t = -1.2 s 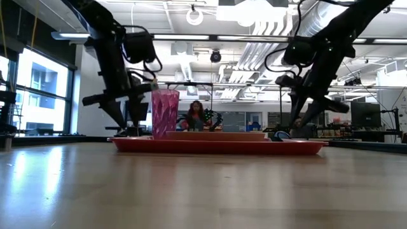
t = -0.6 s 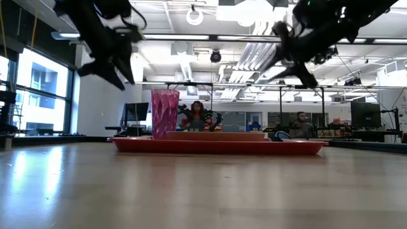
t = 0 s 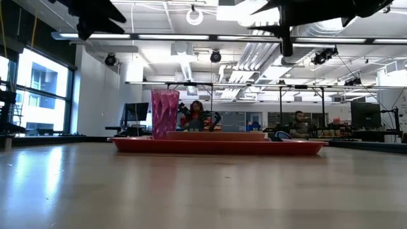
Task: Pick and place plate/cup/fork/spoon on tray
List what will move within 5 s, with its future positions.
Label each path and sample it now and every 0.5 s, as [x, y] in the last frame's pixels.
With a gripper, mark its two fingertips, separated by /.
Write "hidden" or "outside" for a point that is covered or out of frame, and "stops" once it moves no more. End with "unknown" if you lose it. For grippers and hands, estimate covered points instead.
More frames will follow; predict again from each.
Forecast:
robot's left gripper: [125, 34]/[126, 25] [103, 30]/[97, 17] [93, 56]/[86, 45] [92, 63]/[85, 53] stops
robot's right gripper: [245, 19]/[246, 28] outside outside outside outside [318, 33]/[315, 42] [312, 58]/[309, 65] stops

